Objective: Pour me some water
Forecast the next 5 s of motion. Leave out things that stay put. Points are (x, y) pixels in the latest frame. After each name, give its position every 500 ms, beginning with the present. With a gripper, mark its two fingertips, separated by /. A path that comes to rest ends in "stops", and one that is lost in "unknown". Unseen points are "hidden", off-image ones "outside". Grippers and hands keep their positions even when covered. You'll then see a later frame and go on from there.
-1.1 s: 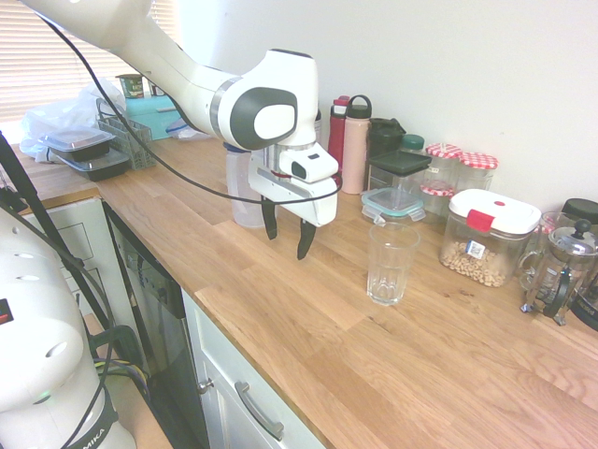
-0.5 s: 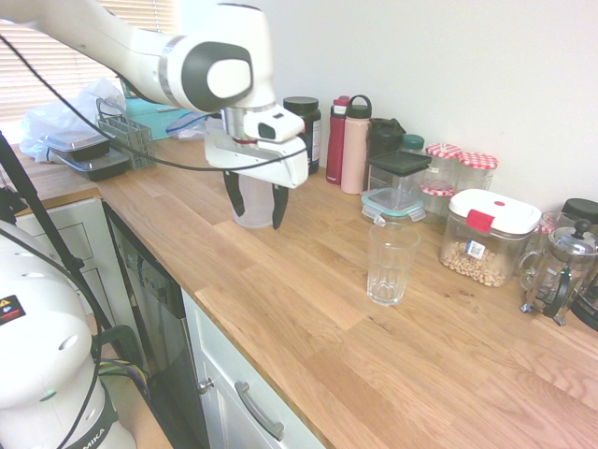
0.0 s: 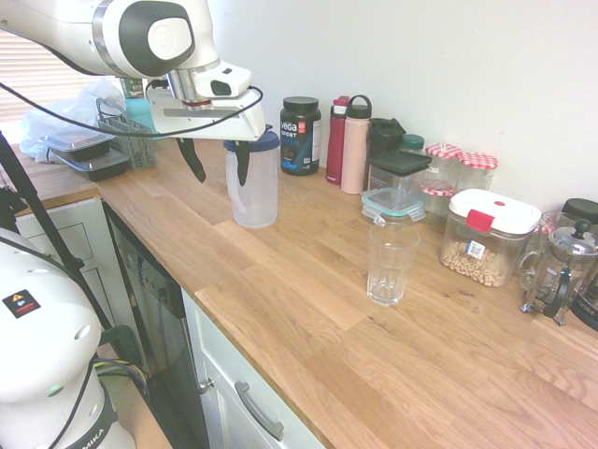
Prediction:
clear plastic pitcher with blue lid: (253, 178) (253, 178) (253, 178) (253, 178) (253, 178) (250, 181) (231, 189) (260, 230) (351, 253) (427, 243) (437, 252)
white gripper with black fingers: (203, 181)/(242, 185) (217, 170)/(253, 172) (226, 181)/(254, 182) (230, 181)/(250, 183) (234, 180)/(246, 182) (228, 179)/(241, 183) (201, 183)/(216, 187) (226, 229)/(250, 233) (338, 248)/(369, 242) (427, 215)/(455, 201) (435, 215)/(459, 200)

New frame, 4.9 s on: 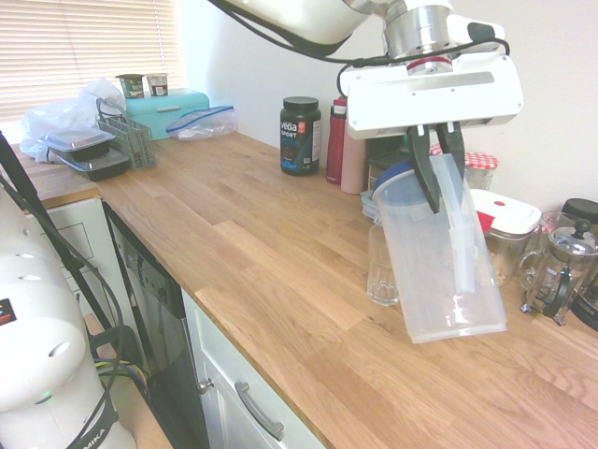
clear plastic pitcher with blue lid: (437, 249) (435, 260) (427, 261) (403, 262) (380, 263) (348, 254) (283, 202) (253, 169) (259, 164) (264, 171) (270, 175)
white gripper with black fingers: (436, 212)/(462, 197) (430, 222)/(453, 205) (421, 222)/(442, 206) (400, 237)/(424, 221) (379, 253)/(405, 237) (346, 255)/(373, 241) (265, 200)/(283, 197) (224, 165)/(235, 169) (227, 159)/(235, 164) (232, 166)/(239, 171) (238, 169)/(244, 174)

